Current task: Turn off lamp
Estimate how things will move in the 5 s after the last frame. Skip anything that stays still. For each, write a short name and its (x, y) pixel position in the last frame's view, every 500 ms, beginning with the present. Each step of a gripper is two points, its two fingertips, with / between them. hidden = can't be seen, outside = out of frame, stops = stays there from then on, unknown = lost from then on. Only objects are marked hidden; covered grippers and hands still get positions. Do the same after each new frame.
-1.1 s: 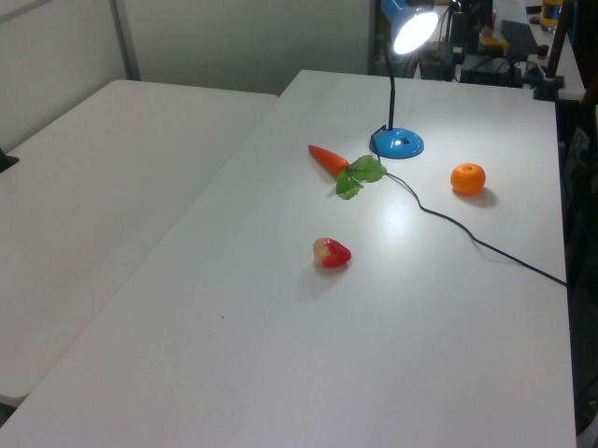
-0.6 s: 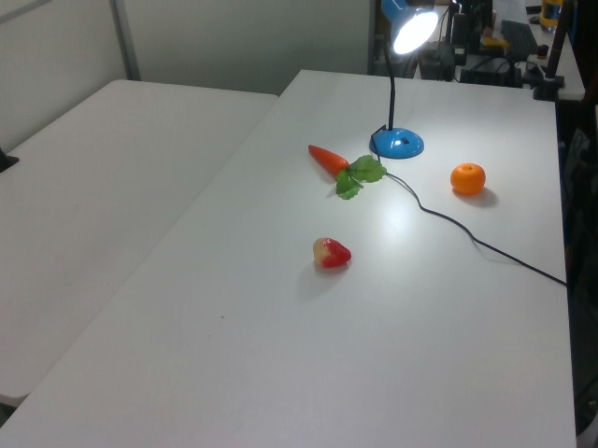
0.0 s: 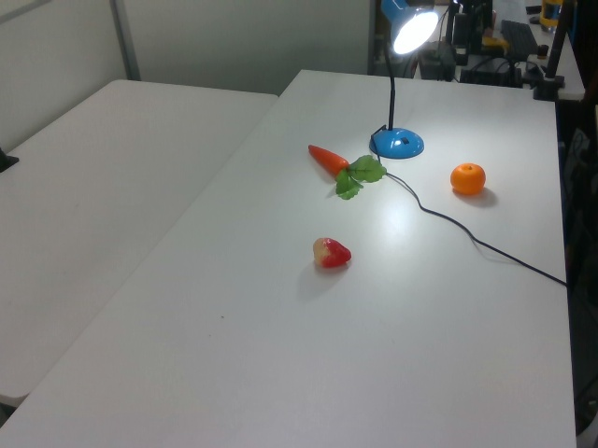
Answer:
gripper: (475, 54)/(462, 65) (477, 54)/(464, 66) (477, 56)/(465, 67) (472, 65)/(470, 67) (474, 68)/(474, 68) (461, 83)/(461, 84) (449, 98)/(449, 98) (446, 106)/(445, 106) (442, 102)/(442, 102) (442, 100)/(442, 100) (431, 115)/(431, 115)

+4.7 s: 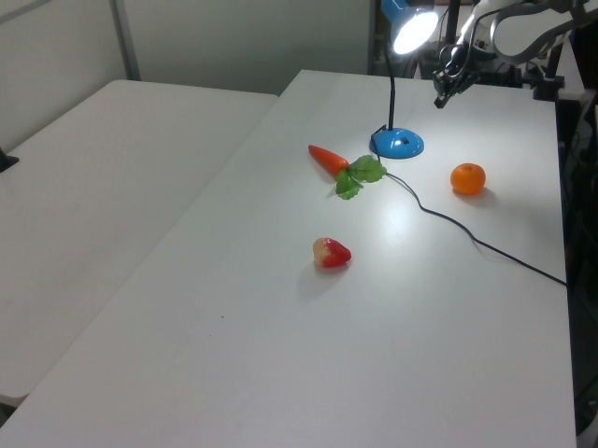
gripper: (438, 106)/(438, 106) (426, 118)/(426, 118) (419, 128)/(419, 128) (413, 129)/(413, 129) (408, 134)/(408, 134) (407, 137)/(406, 137) (406, 140)/(406, 140) (406, 141)/(406, 141) (406, 142)/(406, 142) (403, 145)/(402, 145) (432, 130)/(431, 130)

